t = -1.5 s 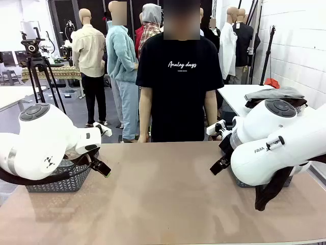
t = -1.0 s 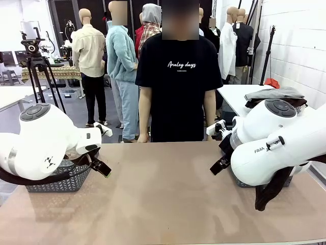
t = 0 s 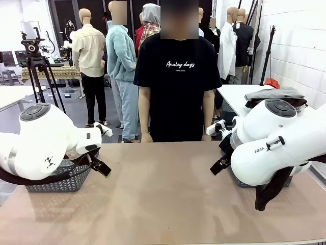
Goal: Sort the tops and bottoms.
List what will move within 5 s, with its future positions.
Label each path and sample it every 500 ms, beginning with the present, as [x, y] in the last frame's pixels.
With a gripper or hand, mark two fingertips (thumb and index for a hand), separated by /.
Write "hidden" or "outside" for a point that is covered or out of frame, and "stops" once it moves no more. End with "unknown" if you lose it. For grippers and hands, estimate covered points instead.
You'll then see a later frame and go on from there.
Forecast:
hand on the left: [151, 145]/[148, 153] [152, 146]/[148, 153] [152, 146]/[149, 153] [153, 146]/[149, 153] [153, 146]/[150, 153] [154, 146]/[150, 153] [153, 146]/[150, 153] [154, 147]/[150, 154] [155, 147]/[151, 154] [157, 147]/[153, 154] [158, 147]/[154, 154]
hand on the right: [203, 143]/[206, 150] [203, 143]/[206, 150] [204, 143]/[206, 150] [204, 143]/[207, 150] [205, 143]/[207, 150] [205, 143]/[207, 150] [212, 140]/[215, 146] [231, 126]/[233, 132] [222, 129]/[222, 136] [236, 114]/[237, 120] [252, 102]/[252, 110]

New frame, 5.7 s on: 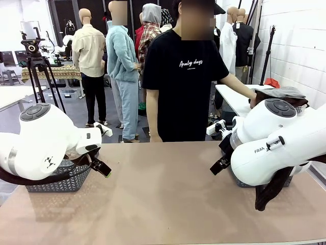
white plastic basket: [280, 107] [277, 106] [249, 104] [221, 102] [193, 105] [166, 109] [146, 114] [153, 122] [153, 132] [152, 141] [149, 92]
grey garment: [278, 93] [275, 92] [248, 88] [220, 83] [199, 89] [179, 98] [163, 115] [163, 165] hidden hidden hidden
brown garment: [280, 101] [277, 100] [247, 98] [218, 96] [195, 100] [173, 106] [154, 118] [147, 153] [148, 167] [150, 176] [150, 177]
hand on the left: [162, 146]/[158, 154] [165, 147]/[161, 154] [178, 127]/[180, 136] [192, 106]/[200, 117] [176, 94]/[181, 105] [154, 84]/[152, 94] [139, 79]/[132, 87] [158, 94]/[151, 99] [159, 102]/[153, 108] [155, 108]/[150, 115] [134, 61]/[135, 64]
hand on the right: [259, 95]/[254, 108] [255, 94]/[252, 106] [241, 86]/[241, 97] [227, 78]/[229, 88] [207, 80]/[210, 93] [185, 84]/[189, 101] [170, 92]/[173, 112] [177, 116]/[174, 129] [175, 123]/[170, 133] [171, 125]/[165, 134] [172, 133]/[165, 133]
robot's left gripper: [108, 175]/[92, 165] [108, 175]/[92, 165] [108, 175]/[92, 165] [108, 175]/[92, 165] [108, 175]/[92, 165] [108, 175]/[92, 165] [108, 175]/[92, 165] [108, 175]/[92, 165] [108, 174]/[93, 164] [108, 155]/[91, 143] [103, 132]/[85, 122]
robot's right gripper: [230, 163]/[214, 174] [230, 163]/[214, 174] [230, 163]/[214, 174] [230, 163]/[214, 174] [230, 163]/[214, 174] [230, 163]/[214, 174] [230, 163]/[214, 174] [230, 163]/[214, 174] [230, 162]/[213, 173] [232, 134]/[214, 143] [254, 119]/[236, 126]

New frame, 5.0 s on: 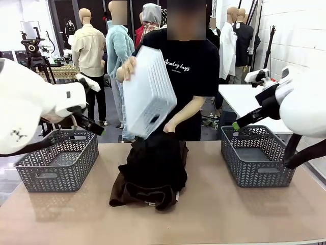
white plastic basket: [149, 92] [175, 76] [225, 88] [265, 98] stops
hand on the left: [134, 61]/[135, 64] [156, 84]/[149, 86] [180, 94]/[180, 99] [197, 103]/[202, 111] [189, 113]/[192, 121] [177, 123]/[177, 130] [161, 132]/[157, 138] [155, 134]/[153, 140] outside outside outside
hand on the right: [172, 133]/[165, 133] [214, 79]/[200, 103] [233, 85]/[225, 101] [247, 93]/[242, 101] [238, 105]/[233, 111] [228, 118]/[226, 123] [218, 134]/[221, 140] [211, 139]/[214, 142] [208, 139]/[209, 143] outside outside
robot's left gripper: [103, 132]/[85, 122] [95, 126]/[76, 116] [93, 130]/[75, 121] [94, 128]/[75, 119] [94, 128]/[75, 119] [94, 128]/[75, 119] [94, 128]/[75, 119] [94, 128]/[75, 119] [94, 128]/[75, 119] [95, 128]/[76, 118] [121, 126]/[103, 118]

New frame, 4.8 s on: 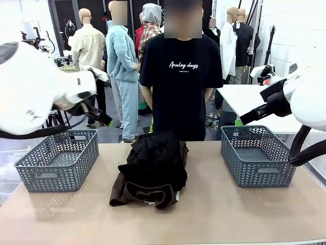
black shorts: [153, 156] [153, 156] [153, 156] [153, 156] [153, 156] [153, 156] [153, 156] [153, 156] [153, 156] [153, 156] [153, 141]
robot's left gripper: [109, 124]/[91, 115] [133, 132]/[115, 126] [135, 132]/[117, 126] [163, 134]/[145, 129] [157, 139]/[137, 135] [154, 148]/[134, 148] [155, 152]/[137, 152] [155, 155]/[144, 154] [152, 155]/[149, 155] [152, 155]/[150, 155] [156, 113]/[153, 113]

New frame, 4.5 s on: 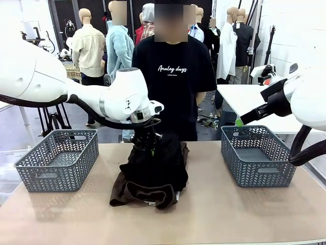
black shorts: [153, 156] [153, 141] [152, 127] [152, 117] [151, 111] stops
hand on the right: outside outside outside outside outside outside [233, 127]/[238, 134] [259, 91]/[267, 99] [256, 109]/[264, 125] [253, 107]/[260, 120] [251, 106]/[256, 116]
robot's left gripper: [152, 155]/[150, 155] [156, 113]/[153, 113] [153, 82]/[151, 82] [149, 66]/[146, 65] stops
robot's right gripper: [257, 117]/[239, 123] [257, 117]/[239, 123] [257, 117]/[239, 123] [257, 117]/[239, 123] [257, 117]/[239, 123] [257, 117]/[239, 123] [257, 117]/[239, 123] [257, 117]/[239, 123] [257, 117]/[239, 123] [257, 117]/[239, 123] [268, 112]/[250, 118]

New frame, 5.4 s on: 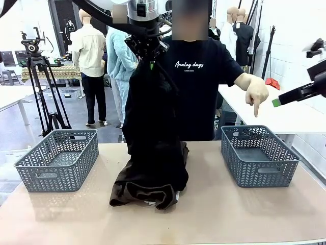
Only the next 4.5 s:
black shorts: [152, 111] [186, 103] [215, 98] [223, 94] [241, 81] [253, 92] [254, 104] [254, 104] [255, 118] [256, 141]
hand on the right: [251, 105]/[256, 117] [252, 104]/[256, 115] [253, 100]/[257, 112] [252, 100]/[255, 112] [238, 109]/[242, 120] [222, 125]/[225, 134] [213, 129]/[215, 137] outside outside outside
robot's left gripper: [150, 67]/[148, 66] [190, 55]/[187, 54] [207, 53]/[204, 52] [211, 52]/[209, 51] [241, 33]/[238, 33] [251, 52]/[248, 53] [257, 60]/[255, 60] [257, 62]/[254, 62] [260, 98]/[258, 98] [255, 125]/[252, 125]
robot's right gripper: [296, 99]/[275, 104] [303, 97]/[281, 101] stops

